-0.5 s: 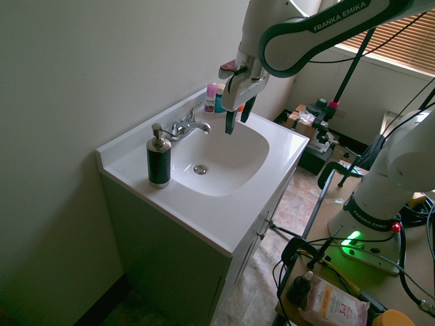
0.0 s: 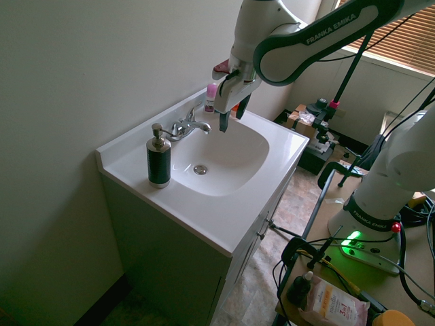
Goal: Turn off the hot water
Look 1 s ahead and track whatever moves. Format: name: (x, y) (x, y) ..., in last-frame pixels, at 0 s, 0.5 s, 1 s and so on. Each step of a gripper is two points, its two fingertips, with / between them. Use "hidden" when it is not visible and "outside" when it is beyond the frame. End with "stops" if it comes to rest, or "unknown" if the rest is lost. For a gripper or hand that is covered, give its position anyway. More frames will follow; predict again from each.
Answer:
robot gripper: (223, 131)/(239, 118) (206, 124)/(223, 110) (191, 126)/(209, 111)

